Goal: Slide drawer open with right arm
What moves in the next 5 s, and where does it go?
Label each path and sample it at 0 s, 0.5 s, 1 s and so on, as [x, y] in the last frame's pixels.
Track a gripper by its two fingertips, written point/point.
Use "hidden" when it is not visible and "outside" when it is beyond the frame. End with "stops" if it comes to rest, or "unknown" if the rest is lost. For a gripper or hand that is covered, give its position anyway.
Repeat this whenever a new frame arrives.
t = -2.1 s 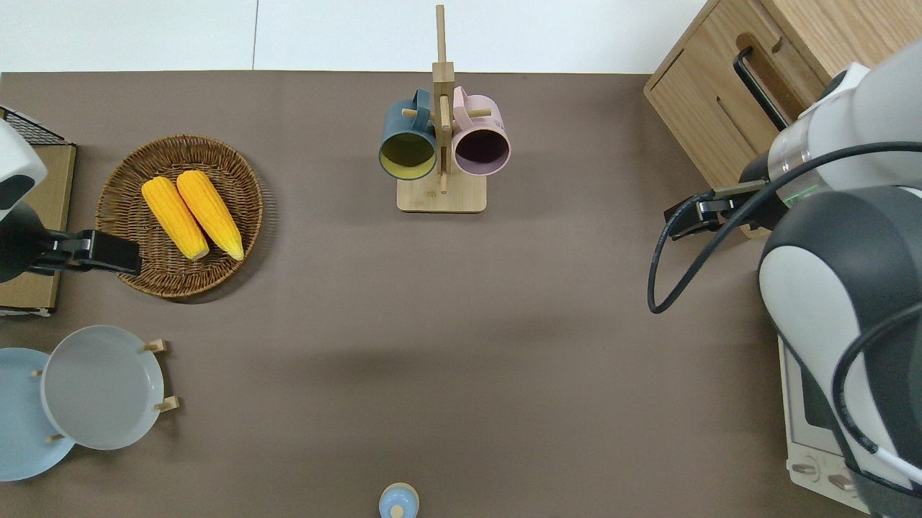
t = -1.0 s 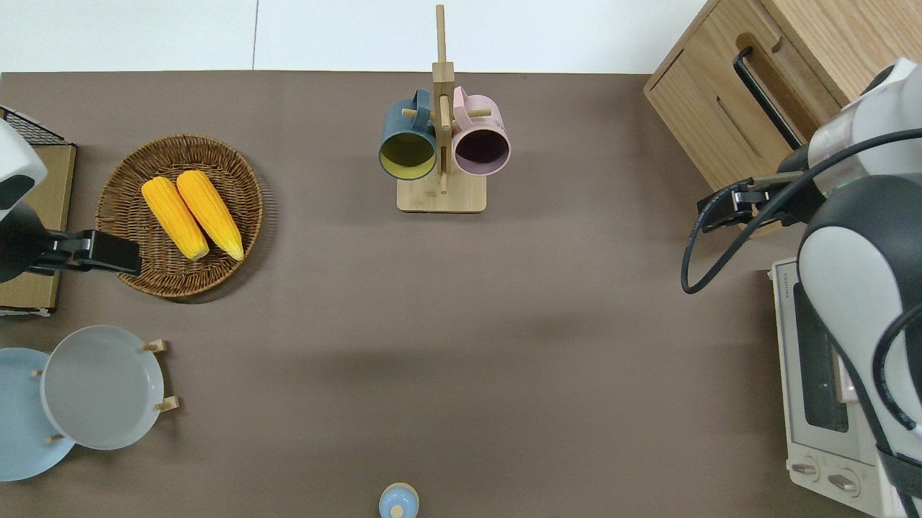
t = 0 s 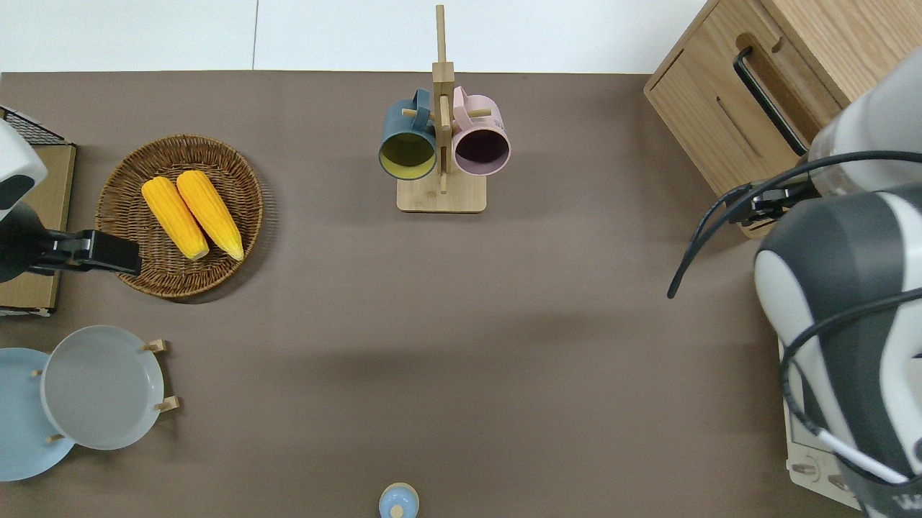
wooden drawer with black handle: [885, 39] [885, 39] [885, 39] [885, 39] [885, 39] [885, 39] [885, 39] [883, 40] [869, 49] [828, 75] [760, 119]
right gripper: [725, 200]/[730, 217] [740, 169]/[741, 183] [756, 138]/[752, 150] [770, 109]/[762, 118] [764, 106]/[756, 115] [793, 100]/[779, 111] [787, 108]/[781, 114] [785, 108]/[779, 114] [771, 118]/[766, 124] [729, 146]/[725, 151] [660, 189]/[656, 195]

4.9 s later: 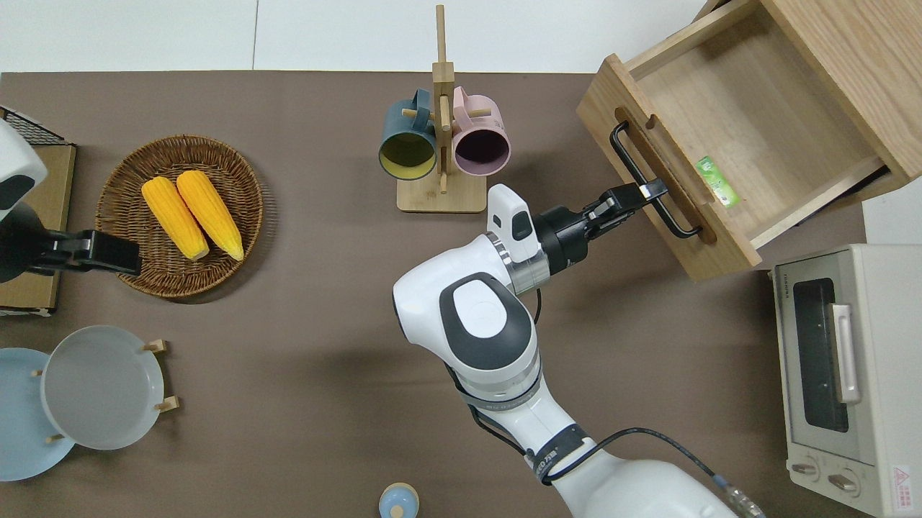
wooden drawer with black handle: [764, 117] [741, 131] [735, 135] [730, 138] stops
small green packet: [715, 181] [694, 195] [687, 200] [683, 203] stops
right gripper: [663, 187]/[658, 193] [641, 202]/[638, 207] [634, 206]/[631, 211] [638, 204]/[635, 210] [639, 198]/[632, 211] [631, 209]/[621, 220] [629, 234]/[623, 245] [630, 256]/[627, 266] [662, 226]/[662, 240] [694, 197]/[696, 213] [714, 188]/[717, 205]

